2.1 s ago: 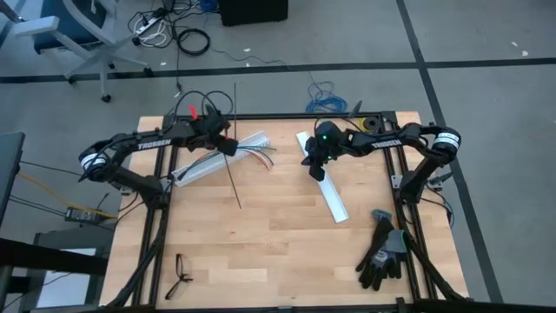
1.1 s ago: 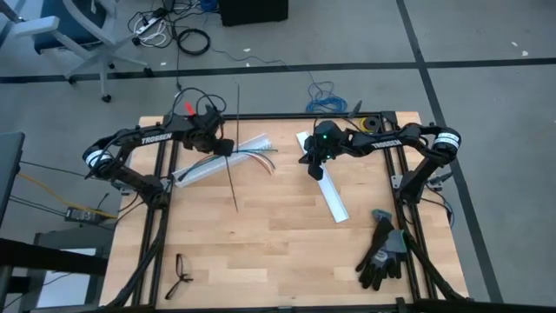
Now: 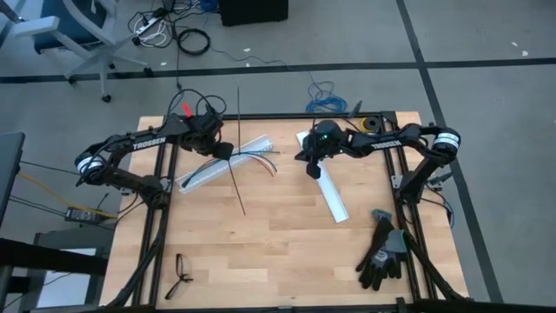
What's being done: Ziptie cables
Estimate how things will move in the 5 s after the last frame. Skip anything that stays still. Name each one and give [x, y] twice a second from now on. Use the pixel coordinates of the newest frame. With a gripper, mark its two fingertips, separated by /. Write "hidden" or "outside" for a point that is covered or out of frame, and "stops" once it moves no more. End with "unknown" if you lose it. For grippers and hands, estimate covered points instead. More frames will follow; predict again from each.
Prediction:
robot's right gripper: [295, 158]/[295, 157] [279, 163]/[280, 154] [280, 168]/[282, 159] [278, 165]/[281, 157] [268, 169]/[270, 160] [260, 170]/[261, 158] [264, 163]/[268, 143] [265, 168]/[270, 150] [264, 169]/[269, 155] [271, 161]/[271, 160] [273, 144]/[273, 143]

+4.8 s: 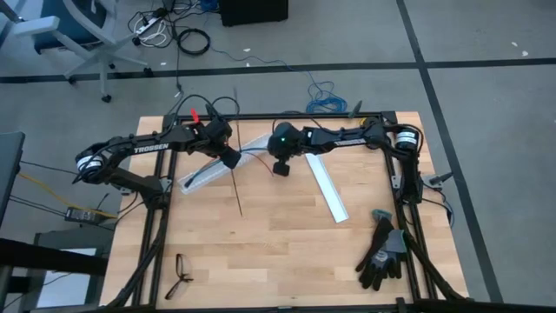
white slotted cable duct: [227, 163] [226, 163] [228, 163] [228, 163] [228, 163] [227, 169] [229, 176] [228, 181] [229, 186] [230, 190] [231, 190]
bundle of coloured cables: [232, 159] [235, 154] [237, 151] [236, 152] [236, 153] [236, 160] [238, 167] [237, 171] stops
black zip tie: [238, 122] [232, 117] [225, 115] [224, 115] [226, 116] [231, 122] [235, 130] [241, 137] [249, 151] [246, 150] [242, 147]
black zip tie: [235, 186] [244, 181] [241, 178] [236, 176] [230, 172] [221, 177] [217, 188] [211, 191] [209, 194] [219, 194] [223, 191]
robot's left gripper: [226, 151]/[231, 154] [226, 151]/[231, 154] [229, 149]/[234, 152] [231, 145]/[236, 148] [230, 151]/[236, 154] [232, 161]/[236, 166] [237, 167]/[240, 171] [238, 177]/[238, 178] [239, 184]/[240, 185] [236, 180]/[237, 181] [235, 178]/[236, 178]
robot's right gripper: [271, 153]/[271, 152] [275, 132]/[275, 132] [271, 132]/[271, 131] [265, 135]/[265, 131] [265, 136]/[266, 130] [273, 149]/[274, 142] [264, 175]/[264, 171] [268, 158]/[268, 158] [274, 143]/[274, 143] [279, 153]/[279, 153] [269, 155]/[269, 155]

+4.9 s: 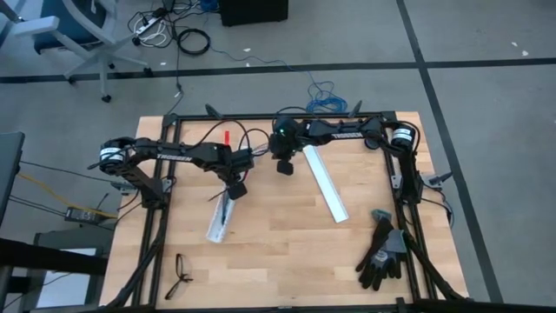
white slotted cable duct: [231, 190] [230, 191] [229, 191] [228, 191] [228, 191] [229, 191] [228, 188] [224, 183] [222, 182] [227, 186] [226, 186]
black zip tie: [242, 147] [239, 146] [236, 145] [235, 144] [235, 144] [236, 144] [240, 142] [252, 139] [259, 137] [259, 140] [255, 143]
black zip tie: [222, 191] [223, 190] [224, 189] [225, 189] [225, 189] [225, 188] [225, 183] [222, 173] [222, 166] [224, 164] [218, 158]
robot's left gripper: [235, 178]/[236, 178] [234, 178]/[234, 179] [230, 161]/[231, 162] [228, 153]/[229, 153] [223, 147]/[228, 149] [226, 155]/[232, 157] [231, 158]/[231, 159] [241, 159]/[241, 159] [245, 161]/[245, 161] [246, 164]/[247, 164] [248, 166]/[248, 167]
robot's right gripper: [273, 157]/[273, 157] [262, 142]/[262, 142] [265, 139]/[265, 139] [275, 143]/[275, 143] [278, 145]/[278, 145] [278, 147]/[278, 147] [280, 149]/[280, 149] [265, 176]/[265, 176] [263, 176]/[263, 176] [269, 154]/[269, 154] [270, 145]/[270, 145]

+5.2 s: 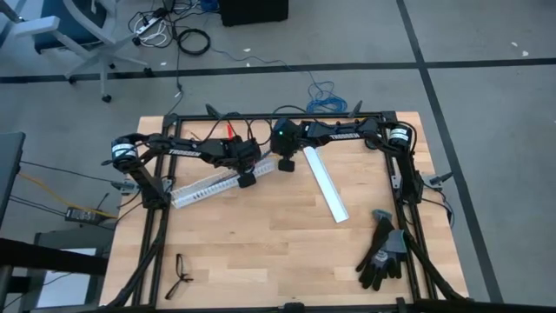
robot's left gripper: [248, 165]/[248, 166] [244, 159]/[244, 160] [244, 156]/[246, 160] [233, 153]/[236, 158] [219, 174]/[223, 179] [213, 179]/[216, 184] [214, 178]/[217, 182] stops
robot's right gripper: [276, 151]/[276, 151] [284, 148]/[284, 148] [285, 149]/[285, 149] [292, 144]/[292, 144] [296, 155]/[296, 155] [261, 145]/[261, 145] [257, 146]/[256, 143] [258, 151]/[256, 146] [255, 147]/[255, 146] [258, 157]/[257, 154] [258, 155]/[258, 153]

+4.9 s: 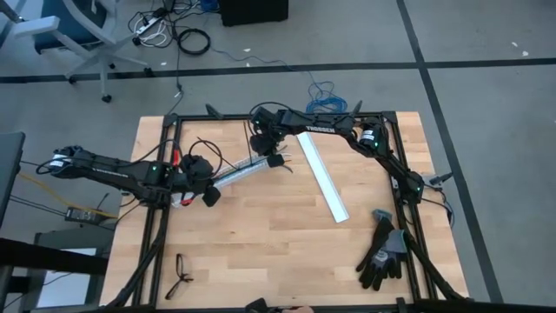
white slotted cable duct: [222, 181] [224, 179] [229, 175] [239, 167] [256, 169] [254, 177] stops
bundle of coloured cables: [240, 173] [241, 172] [245, 170] [255, 165] [270, 170] [271, 177] [269, 178] [269, 178] [267, 178] stops
black zip tie: [248, 145] [248, 144] [256, 143] [262, 143] [276, 148] [284, 158] [282, 159] [281, 163] [275, 169] [268, 176] [265, 178]
black zip tie: [218, 156] [219, 152] [226, 149] [230, 152] [244, 157] [251, 170] [250, 174] [251, 177] stops
robot's left gripper: [216, 174]/[219, 179] [213, 174]/[216, 178] [217, 169]/[220, 173] [219, 164]/[222, 168] [227, 164]/[229, 168] [241, 168]/[243, 173] [230, 176]/[231, 180] [227, 178]/[228, 181] [219, 179]/[221, 183] [211, 179]/[212, 182] [215, 177]/[217, 181]
robot's right gripper: [258, 155]/[257, 153] [258, 154]/[258, 154] [271, 157]/[271, 157] [275, 156]/[275, 156] [289, 161]/[289, 161] [295, 170]/[295, 170] stops

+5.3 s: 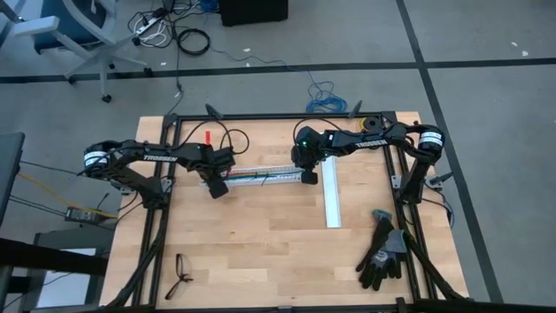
black zip tie: [265, 178] [266, 175] [265, 173] [264, 165] [261, 160] [261, 167] [263, 174] stops
black zip tie: [255, 177] [255, 175] [254, 173] [252, 166] [252, 165] [253, 173] stops
robot's left gripper: [215, 176]/[218, 182] [216, 172]/[220, 178] [217, 169]/[220, 175] [214, 163]/[220, 168] [217, 166]/[223, 168] [220, 159]/[226, 163] [219, 153]/[224, 158] [217, 151]/[219, 152] [214, 147]/[214, 147] stops
robot's right gripper: [295, 167]/[295, 167] [294, 167]/[294, 167] [294, 167]/[294, 167] [294, 167]/[294, 167] [294, 168]/[294, 168] [295, 170]/[295, 167] [302, 160]/[303, 154] [313, 172]/[313, 171] [297, 183]/[297, 183] [296, 178]/[296, 178] [296, 178]/[296, 178]

